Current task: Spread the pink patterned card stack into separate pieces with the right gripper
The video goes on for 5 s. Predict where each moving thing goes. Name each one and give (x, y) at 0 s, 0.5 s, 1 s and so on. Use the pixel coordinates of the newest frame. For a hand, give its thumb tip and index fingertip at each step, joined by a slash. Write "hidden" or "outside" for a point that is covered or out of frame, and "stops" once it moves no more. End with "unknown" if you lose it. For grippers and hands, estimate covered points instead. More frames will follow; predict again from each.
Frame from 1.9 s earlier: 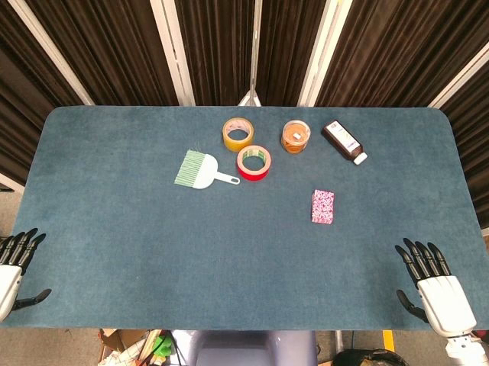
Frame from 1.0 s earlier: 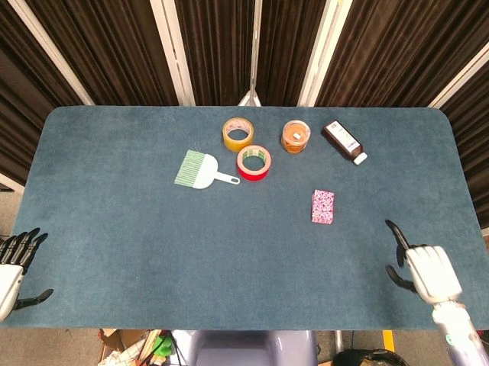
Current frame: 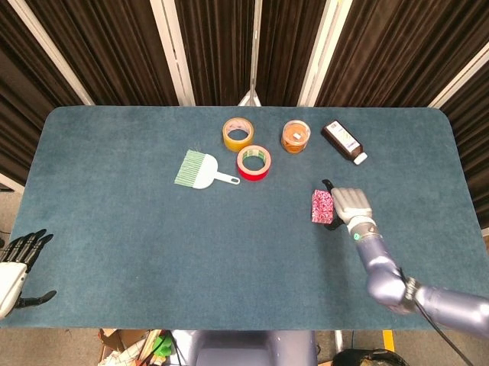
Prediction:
pink patterned card stack: (322, 207) (322, 207) (322, 207) (322, 207) (322, 207) (322, 207) (320, 209) (333, 206) (349, 209) stops
right robot hand: (325, 226)/(322, 181) (320, 224)/(321, 183) (321, 224)/(324, 188) (321, 223)/(324, 188) (320, 223)/(324, 190) (321, 224)/(326, 192) (319, 225)/(324, 193) (333, 223)/(338, 190) (349, 226)/(356, 194) (354, 228)/(360, 195) (353, 225)/(360, 189)

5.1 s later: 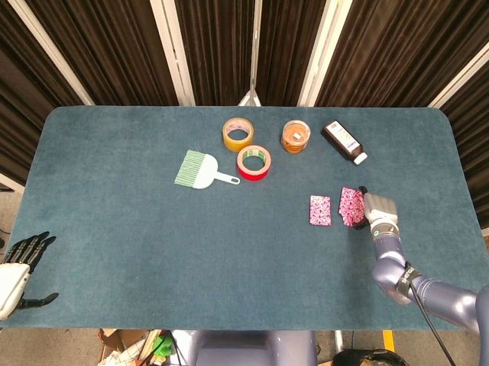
right robot hand: (353, 224)/(360, 188) (342, 228)/(343, 187) (322, 225)/(324, 187) (321, 223)/(322, 198) (322, 226)/(323, 186) (319, 235)/(318, 194) (313, 238)/(313, 198) (314, 235)/(315, 196) (316, 231)/(317, 194) (319, 229)/(319, 195) (321, 228)/(322, 197)

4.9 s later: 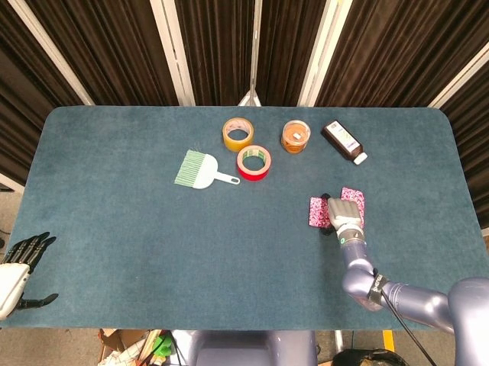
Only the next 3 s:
pink patterned card stack: (319, 212) (319, 212) (320, 217) (327, 227) (335, 238) stops
right robot hand: (321, 229)/(322, 197) (320, 227)/(322, 197) (322, 234)/(323, 201) (330, 244)/(330, 211) (339, 255)/(340, 219) (342, 257)/(344, 215) (348, 255)/(348, 213)

